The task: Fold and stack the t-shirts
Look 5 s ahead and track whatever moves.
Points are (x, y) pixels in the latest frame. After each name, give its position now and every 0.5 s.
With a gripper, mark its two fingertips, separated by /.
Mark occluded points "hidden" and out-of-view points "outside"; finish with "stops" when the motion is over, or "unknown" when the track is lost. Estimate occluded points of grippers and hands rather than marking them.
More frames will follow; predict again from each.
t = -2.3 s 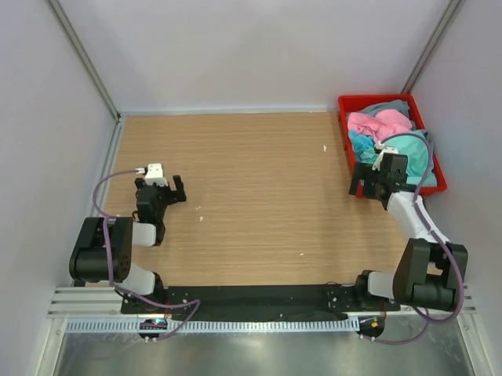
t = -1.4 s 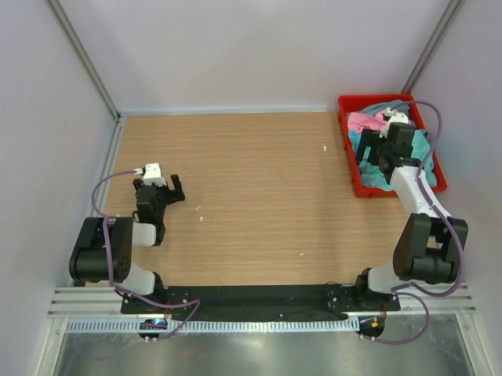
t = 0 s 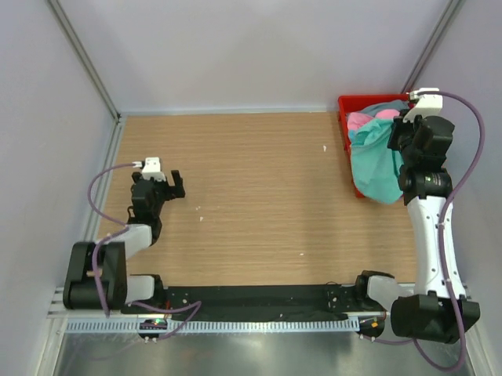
teal t-shirt: (380, 160) (328, 156) (316, 182) (314, 193) (278, 189) (242, 185) (240, 193) (250, 200) stops
robot's left gripper: (154, 179)/(180, 177) (150, 159)/(178, 159) (161, 168)/(187, 170) (194, 186)/(215, 195) (186, 167)/(209, 177) (155, 175)/(182, 179) (163, 182)/(188, 187) (173, 195)/(195, 202) (176, 201)/(198, 206) (179, 204)/(200, 209) (179, 204)/(200, 208)
robot's right gripper: (395, 124)/(395, 124) (335, 108)/(335, 108) (321, 128)/(321, 128) (306, 146)/(306, 146) (256, 165)/(256, 165) (224, 136)/(224, 136) (292, 182)/(303, 175) (285, 190)/(294, 178) (268, 196)/(274, 186) (251, 202)/(256, 190) (251, 200)/(255, 191)

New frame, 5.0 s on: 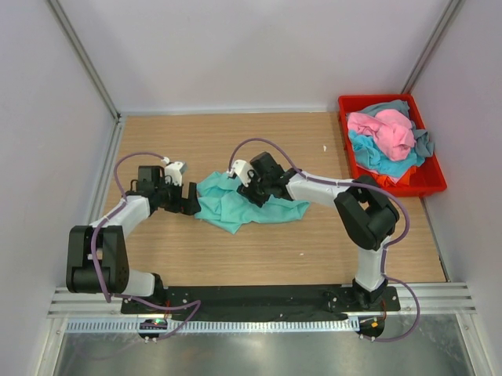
teal t-shirt: (250, 200) (250, 198) (250, 198) (252, 197) (255, 192) (259, 199) (262, 206) (265, 213) (262, 215) stops
robot's left gripper: (179, 204)/(200, 208) (179, 205)/(200, 209) (179, 206)/(200, 210) (181, 205)/(201, 209) (203, 192)/(207, 191) (191, 170)/(191, 170) (178, 178)/(178, 178) (183, 209)/(184, 209) (179, 197)/(198, 202) (177, 194)/(197, 196) (178, 194)/(197, 196)
robot's right gripper: (250, 201)/(255, 191) (251, 198)/(256, 188) (253, 192)/(256, 186) (264, 165)/(264, 165) (286, 144)/(286, 144) (305, 129)/(305, 129) (327, 114)/(327, 114) (337, 156)/(337, 156) (325, 160)/(337, 157) (329, 197)/(337, 189) (324, 190)/(330, 184)

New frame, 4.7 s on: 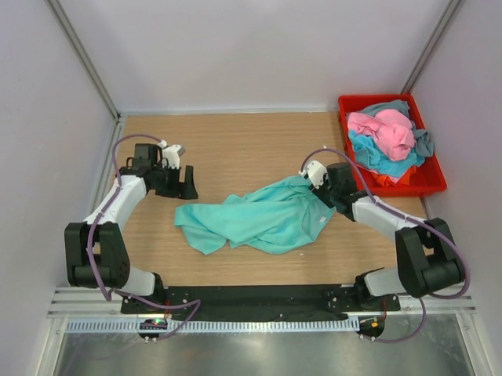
robot's left gripper: (178, 194)/(197, 196) (177, 194)/(197, 196) (178, 194)/(197, 197) (178, 196)/(197, 198) (178, 196)/(197, 198) (178, 196)/(197, 198) (177, 196)/(196, 198) (177, 198)/(195, 200) (191, 201)/(205, 201) (194, 215)/(204, 213) (192, 182)/(193, 182)
robot's right gripper: (326, 195)/(332, 189) (326, 187)/(332, 182) (324, 187)/(329, 182) (325, 190)/(330, 188) (327, 195)/(332, 193) (325, 196)/(330, 194) (334, 179)/(334, 179) (339, 165)/(339, 165) (339, 166)/(339, 166) (338, 165)/(338, 165) (343, 150)/(343, 150)

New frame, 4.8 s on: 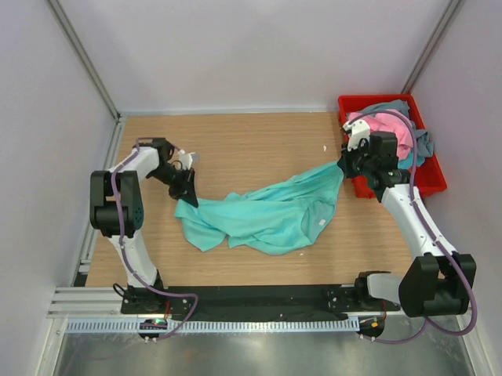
teal t-shirt: (264, 211) (259, 200) (253, 188) (251, 183) (251, 183) (249, 188) (244, 201) (242, 206) stops
robot's left gripper: (198, 205)/(198, 205) (182, 158)/(183, 159) (174, 182)/(192, 187) (189, 153)/(203, 155) (204, 150)/(212, 150) (208, 186)/(217, 185) (191, 184)/(207, 184) (193, 164)/(207, 164) (196, 158)/(209, 158) (202, 161)/(210, 161) (206, 162)/(207, 162)
robot's right gripper: (340, 163)/(340, 163) (348, 119)/(348, 119) (337, 158)/(337, 158) (334, 167)/(334, 167) (333, 168)/(333, 168) stops

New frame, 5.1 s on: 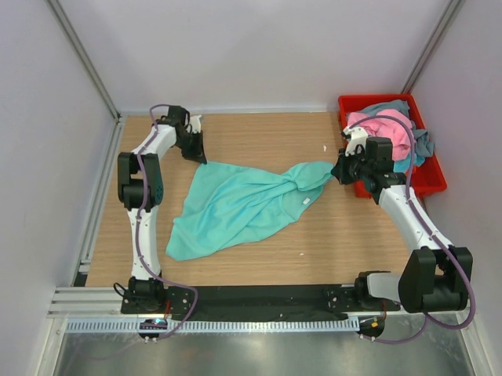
teal t-shirt: (242, 206) (243, 190) (253, 174) (265, 162) (260, 160) (269, 173) (277, 192) (263, 224) (257, 220) (260, 196) (261, 190)
robot's left gripper: (206, 162)/(207, 162) (193, 134)/(193, 134) (169, 134)/(169, 134) (133, 119)/(133, 119) (149, 114)/(150, 114) (105, 132)/(105, 133) (93, 136)/(93, 136) (172, 164)/(173, 165) (182, 164)/(183, 164) (179, 150)/(179, 150) (179, 141)/(180, 142)
robot's right gripper: (333, 171)/(333, 171) (345, 135)/(345, 135) (363, 112)/(363, 112) (416, 82)/(416, 82) (391, 81)/(391, 81) (442, 102)/(442, 102) (480, 103)/(480, 103) (356, 123)/(356, 123) (330, 135)/(330, 135) (323, 109)/(323, 109) (322, 117)/(322, 117)

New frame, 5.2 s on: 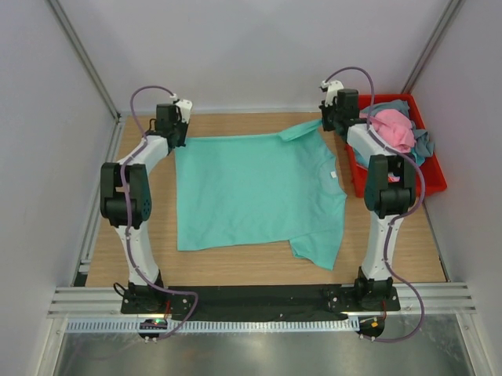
teal t-shirt: (261, 191) (261, 190) (262, 200) (262, 202) (262, 202) (262, 202) (262, 202) (262, 202) (262, 201) (261, 199) (262, 194)
robot's left gripper: (179, 138)/(180, 138) (180, 134)/(180, 134) (180, 163)/(180, 163) (182, 170)/(183, 170) (173, 176)/(189, 181) (177, 182)/(192, 185) (178, 183)/(191, 185) (178, 174)/(189, 176) (176, 172)/(185, 173) (187, 166)/(187, 166) (185, 158)/(185, 158)
robot's right gripper: (324, 121)/(324, 121) (332, 121)/(332, 121) (334, 146)/(334, 146) (331, 169)/(331, 169) (328, 173)/(335, 171) (321, 168)/(329, 166) (314, 175)/(322, 172) (314, 175)/(322, 173) (314, 177)/(322, 174) (317, 183)/(325, 181) (314, 172)/(322, 170)

